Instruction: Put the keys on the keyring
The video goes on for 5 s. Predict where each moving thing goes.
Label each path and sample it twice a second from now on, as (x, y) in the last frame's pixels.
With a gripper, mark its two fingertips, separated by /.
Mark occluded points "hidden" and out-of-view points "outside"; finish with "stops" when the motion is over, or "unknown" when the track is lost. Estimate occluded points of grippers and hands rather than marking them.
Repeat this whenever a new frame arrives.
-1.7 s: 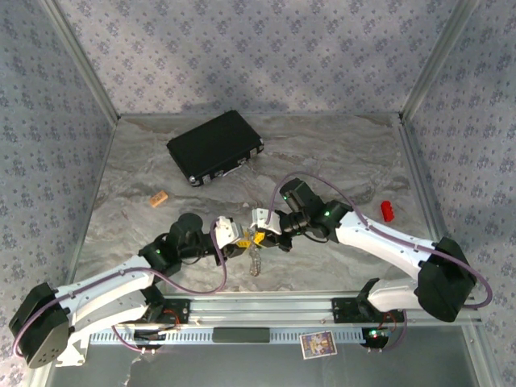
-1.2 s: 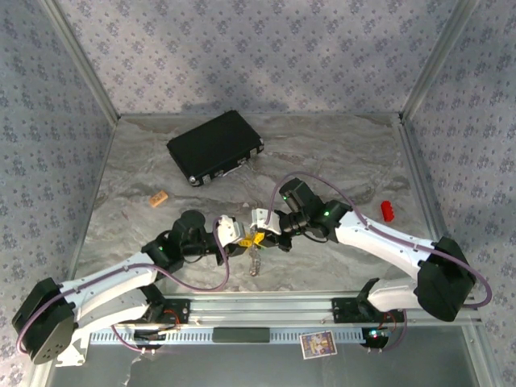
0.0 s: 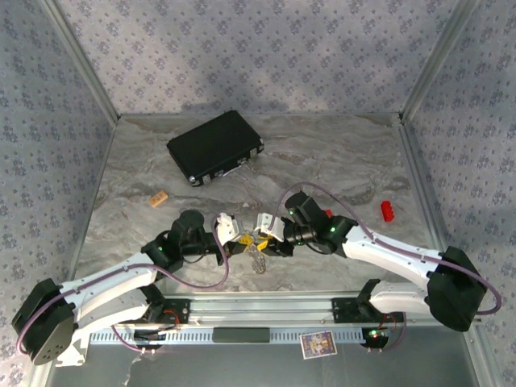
robot's right gripper: (258, 247)/(259, 239) (259, 243)/(259, 243) (260, 247)/(261, 241) (257, 243)/(258, 236) (254, 238)/(254, 238) (258, 238)/(258, 238) stops

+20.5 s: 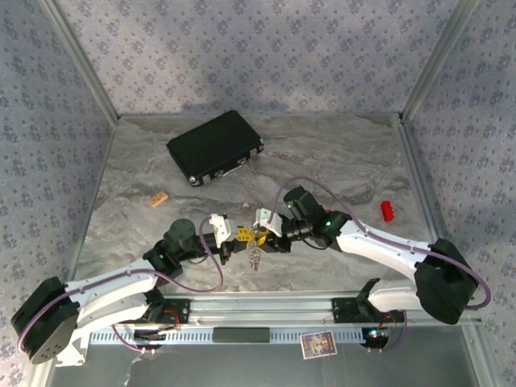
large metal keyring disc: (255, 248) (256, 248) (256, 250) (254, 251) (254, 250) (255, 250) (256, 250) (257, 250) (259, 249) (259, 245) (238, 243)
key with green tag: (259, 243) (261, 243) (260, 242) (260, 242) (260, 242) (260, 242) (262, 240) (264, 238) (265, 238) (262, 238) (243, 236)
robot's left gripper: (254, 236)/(254, 236) (253, 235)/(253, 235) (252, 237)/(252, 237) (252, 238)/(252, 239) (252, 239)/(252, 239) (252, 239)/(252, 239) (257, 237)/(257, 237) (257, 238)/(257, 238) (258, 237)/(258, 237) (248, 223)/(254, 237) (199, 188)/(214, 195)
robot's right gripper: (256, 244)/(256, 239) (259, 240)/(259, 240) (259, 238)/(259, 238) (258, 238)/(258, 238) (261, 245)/(261, 244) (259, 243)/(259, 242) (263, 239)/(263, 238) (267, 237)/(267, 236) (267, 235)/(267, 235) (269, 233)/(269, 232) (250, 233)/(250, 232)

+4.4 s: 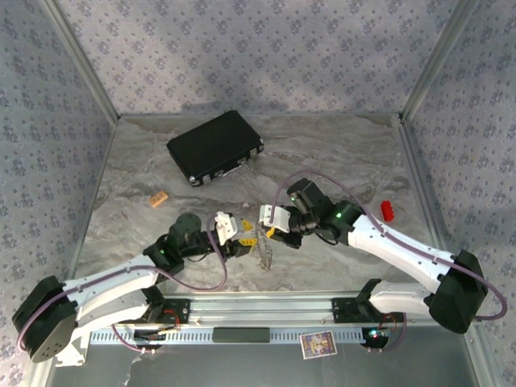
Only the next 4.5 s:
large metal keyring disc: (263, 246) (242, 243) (221, 241) (220, 242) (231, 245) (242, 249) stops
key with green tag: (266, 238) (247, 236) (227, 234) (233, 236) (256, 239) (278, 242) stops
key with blue tag: hidden hidden (214, 229) (225, 229) (244, 230) (263, 231) stops
robot's left gripper: (253, 229)/(257, 240) (213, 196)/(225, 206) (164, 174)/(183, 176) (143, 185)/(160, 180) (154, 188)/(170, 184) (142, 194)/(164, 188) (127, 207)/(150, 199) (138, 198)/(161, 193) (149, 190)/(172, 188) (145, 187)/(172, 184)
robot's right gripper: (269, 233)/(269, 232) (258, 231)/(258, 230) (217, 228)/(217, 227) (256, 241)/(256, 241) (281, 245)/(280, 237) (314, 194)/(328, 185) (339, 192)/(355, 189) (347, 188)/(363, 188) stops

